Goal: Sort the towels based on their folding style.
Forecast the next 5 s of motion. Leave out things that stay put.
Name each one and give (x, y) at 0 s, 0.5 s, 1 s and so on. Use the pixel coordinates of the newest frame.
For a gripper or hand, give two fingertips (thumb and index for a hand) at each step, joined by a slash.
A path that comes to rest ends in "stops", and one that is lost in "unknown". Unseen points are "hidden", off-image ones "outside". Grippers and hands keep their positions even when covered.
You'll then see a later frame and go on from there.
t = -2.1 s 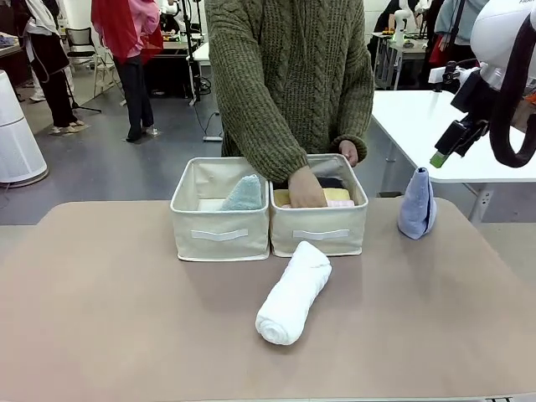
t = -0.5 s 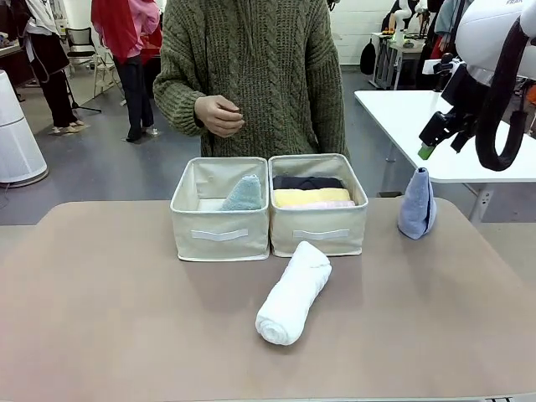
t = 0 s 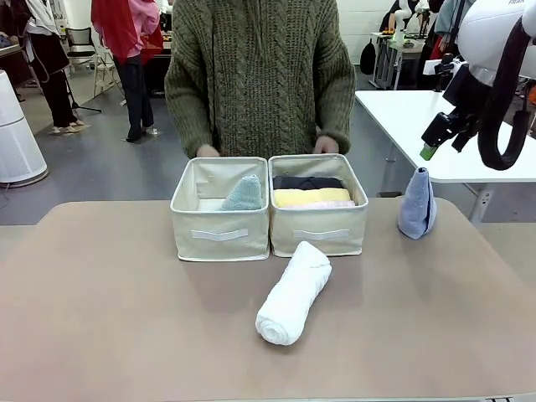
white rolled towel: (294, 292) (294, 292) (294, 292) (294, 292) (294, 292) (294, 292) (299, 274) (314, 232) (338, 172) (341, 160) (328, 152)
blue triangle-folded towel: (417, 206) (417, 206) (417, 206) (417, 206) (417, 206) (415, 206) (418, 197) (432, 177) (513, 181) hidden hidden
hand on the left: (218, 161)/(214, 170) outside outside outside outside outside outside outside outside (236, 159)/(230, 168) (312, 173)/(317, 188)
hand on the right: (316, 153)/(322, 162) (296, 81)/(296, 92) (282, 132)/(292, 150) (267, 183)/(288, 208) (270, 252)/(302, 279) (274, 278)/(307, 309) (285, 259)/(310, 293) (303, 210)/(322, 244) (329, 149)/(339, 180) (336, 137)/(333, 162) (329, 126)/(322, 151)
robot's right gripper: (455, 150)/(425, 158) (460, 165)/(423, 165) (438, 178)/(400, 170) (438, 182)/(401, 174) (425, 186)/(404, 182) (422, 184)/(408, 181) (416, 179)/(410, 178) (445, 150)/(438, 151) outside outside outside

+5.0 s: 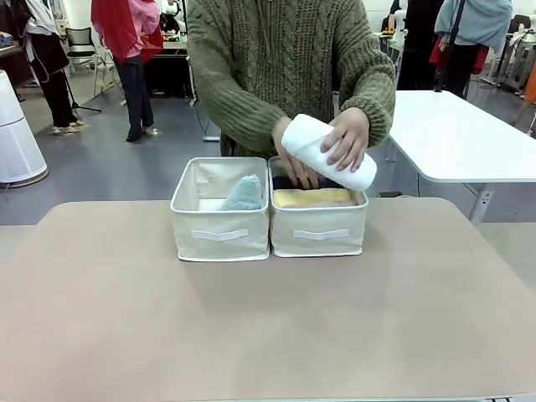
white rolled towel: (328, 152) (321, 172) (321, 193) (321, 212) (320, 221) stops
blue triangle-folded towel: hidden (524, 199) (523, 198) (521, 196) (521, 196) (511, 183) (496, 178) (497, 178) (488, 173) (439, 155) (382, 142)
hand on the left: (312, 173)/(317, 188) (316, 195)/(313, 209) (315, 195)/(309, 209) (314, 192)/(307, 207) (315, 197)/(310, 214) (316, 195)/(310, 212) (316, 193)/(310, 210) (297, 160)/(295, 177) (245, 132)/(246, 144) (206, 160)/(202, 169) outside
hand on the right: (329, 126)/(322, 151) (322, 150)/(312, 172) (316, 174)/(311, 193) (312, 196)/(312, 213) (312, 208)/(316, 223) (310, 208)/(313, 224) (312, 203)/(315, 219) (337, 172)/(338, 186) (376, 135)/(377, 145) outside outside
robot's right gripper: outside outside outside outside outside outside (532, 138)/(525, 141) (533, 138)/(527, 142) (532, 138)/(525, 142) (462, 103)/(457, 108) (388, 104)/(384, 109)

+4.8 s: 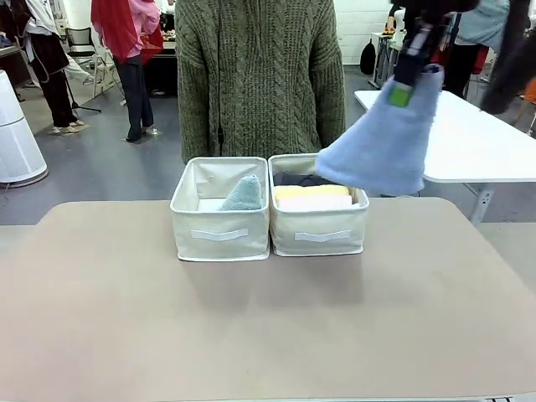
blue triangle-folded towel: (386, 141) (375, 143) (325, 128) (267, 115) (231, 134) (231, 132) (226, 144) (225, 158) (229, 170) (236, 179) (237, 189)
robot's right gripper: (399, 99)/(395, 103) (389, 102)/(386, 107) (339, 88)/(336, 93) (276, 81)/(274, 86) (243, 102)/(242, 106) (244, 99)/(242, 103) (239, 113)/(239, 117) (237, 128)/(237, 131) (241, 141)/(241, 145) (249, 149)/(249, 152) (248, 163)/(248, 167)

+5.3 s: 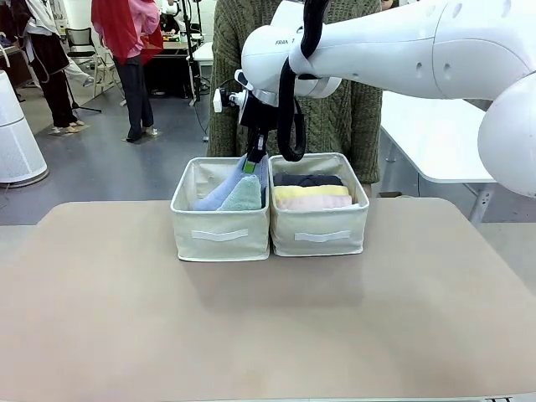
hand on the right: (362, 196)/(365, 204) (363, 196)/(366, 204) (363, 196)/(367, 204) (363, 196)/(367, 204) (363, 196)/(366, 204) (362, 196)/(365, 204) (360, 194)/(363, 203) outside outside (364, 175)/(369, 179) (363, 180)/(367, 185)
robot's right gripper: (247, 169)/(247, 172) (244, 173)/(244, 179) (243, 167)/(242, 180) (244, 161)/(243, 179) (249, 144)/(247, 162) (330, 123)/(322, 142) (392, 133)/(382, 156) (384, 137)/(374, 160) (384, 135)/(375, 158) (404, 105)/(396, 123) (505, 75)/(512, 88)

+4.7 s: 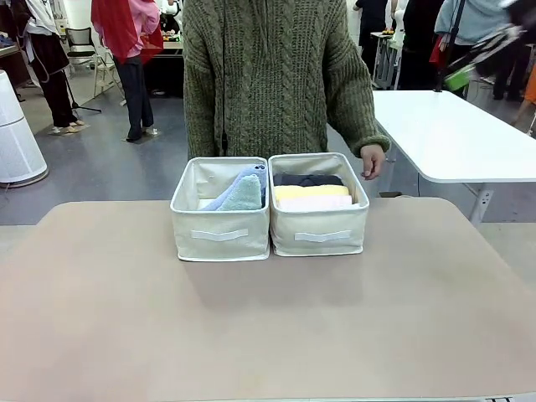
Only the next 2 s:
hand on the right: (364, 175)/(369, 179) (362, 183)/(366, 189) (359, 189)/(363, 196) outside (361, 193)/(365, 200)
robot's right gripper: (452, 74)/(447, 87) (531, 87)/outside outside stops

